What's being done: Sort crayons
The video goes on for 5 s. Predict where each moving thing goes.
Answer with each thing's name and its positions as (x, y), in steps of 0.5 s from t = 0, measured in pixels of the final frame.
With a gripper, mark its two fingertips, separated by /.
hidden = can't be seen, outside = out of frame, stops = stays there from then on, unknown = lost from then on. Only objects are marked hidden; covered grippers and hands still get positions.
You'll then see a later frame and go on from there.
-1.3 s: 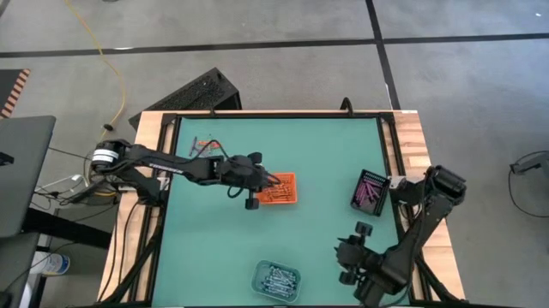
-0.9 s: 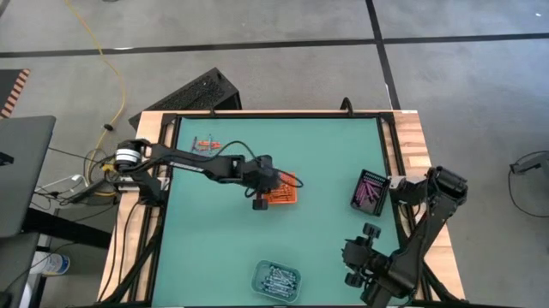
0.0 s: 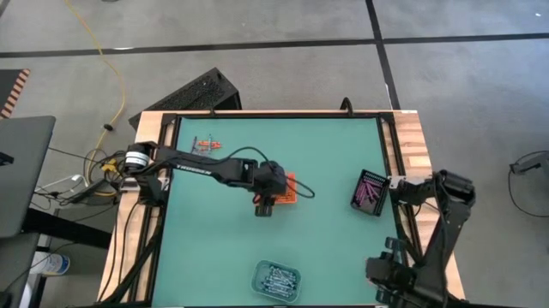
teal crayon: hidden hidden hidden hidden hidden hidden (329, 275) (305, 280) (281, 284) (276, 284) (276, 285)
robot's left gripper: (279, 189)/(278, 198) (276, 231)/(272, 241) (270, 258)/(264, 268) (268, 261)/(262, 270) (268, 261)/(262, 270) (267, 260)/(261, 269) (257, 260)/(252, 270) (242, 263)/(237, 272) (236, 261)/(231, 270) stops
robot's right gripper: (374, 264)/(376, 256) (384, 274)/(385, 265) (382, 276)/(383, 268) (380, 274)/(380, 270) (379, 274)/(379, 273) (376, 272)/(376, 272) (355, 273)/(355, 273) (301, 283)/(301, 283) (278, 289)/(278, 289) (279, 287)/(279, 286) (279, 284)/(278, 278)

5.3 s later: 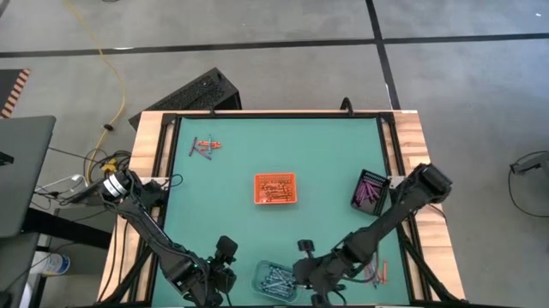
orange crayon: (365, 269) hidden hidden hidden hidden (362, 269) (350, 268) (325, 252) (296, 221) (279, 198) (276, 193)
robot's right gripper: (291, 284)/(290, 278) (347, 277)/(349, 272) (359, 274)/(362, 271) (365, 274)/(369, 271) (363, 275)/(367, 272) (361, 274)/(363, 272) (351, 272)/(352, 272) (329, 257)/(329, 257) (298, 226)/(298, 226) (283, 193)/(283, 193) (277, 192)/(277, 191)

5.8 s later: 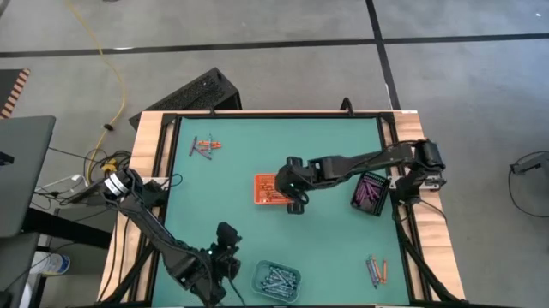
robot's left gripper: (243, 240)/(240, 249) (237, 196)/(237, 206) (218, 152)/(223, 160) (206, 135)/(213, 140) (207, 141)/(213, 146) (210, 141)/(214, 144) (212, 143)/(213, 143) (215, 146)/(216, 146) (225, 153)/(225, 153) (241, 205)/(241, 205) (257, 259)/(257, 259)
robot's right gripper: (280, 192)/(280, 186) (298, 237)/(296, 231) (315, 275)/(313, 269) (313, 279)/(313, 273) (313, 282)/(313, 275) (313, 282)/(313, 275) (313, 282)/(313, 275) (313, 282)/(313, 275) (318, 273)/(318, 267) (342, 264)/(344, 259) (367, 270)/(371, 265)

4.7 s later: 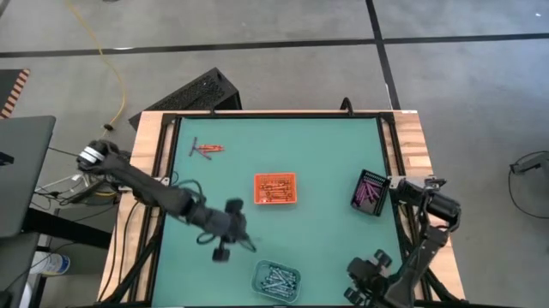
purple crayon: hidden (371, 274) (371, 274) (371, 274) (370, 274) (362, 277) (354, 280) (349, 281) hidden (349, 281) hidden
robot's left gripper: (248, 234)/(248, 234) (263, 272)/(263, 273) (265, 280)/(265, 280) (265, 279)/(265, 279) (267, 277)/(266, 278) (267, 277)/(267, 277) (267, 276)/(267, 276) (269, 275)/(268, 275) (277, 268)/(274, 273) (272, 263)/(267, 271) (269, 262)/(264, 270)
robot's right gripper: (352, 268)/(356, 264) (376, 273)/(380, 269) (387, 269)/(391, 265) (388, 265)/(392, 261) (388, 262)/(393, 259) (381, 268)/(385, 265) (377, 266)/(381, 263) (358, 259)/(362, 255) (339, 268)/(342, 263) (349, 284)/(352, 277) (346, 286)/(351, 276)

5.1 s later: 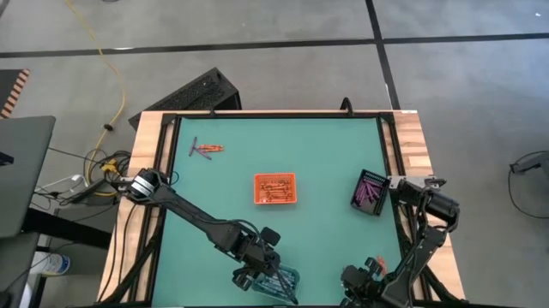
purple crayon: hidden hidden (347, 277) (344, 257) (352, 220) (368, 196) stops
robot's left gripper: (270, 262)/(264, 270) (265, 262)/(259, 270) (263, 261)/(258, 269) (266, 258)/(261, 265) (263, 260)/(258, 267) stops
robot's right gripper: (346, 285)/(351, 276) (349, 284)/(351, 280) (349, 282)/(349, 282) (346, 257)/(346, 257) (351, 220)/(351, 220) (365, 196)/(365, 196) (371, 194)/(372, 193) (369, 195)/(375, 193) (365, 205)/(372, 202) (378, 258)/(384, 253) (383, 275)/(388, 269)

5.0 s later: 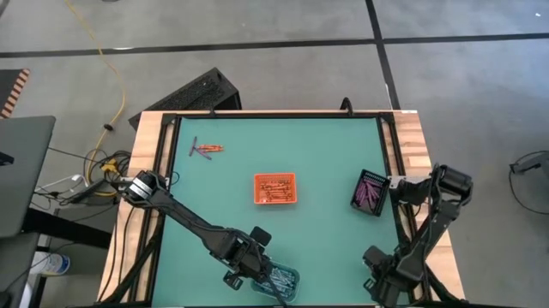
robot's right gripper: (383, 275)/(388, 269) (382, 277)/(387, 271) (377, 277)/(380, 274) (382, 272)/(384, 270) (381, 274)/(383, 271) (381, 273)/(384, 271) (382, 269)/(384, 266) (384, 269)/(386, 266) (395, 265)/(397, 263) (389, 266)/(392, 264) (383, 261)/(386, 258)

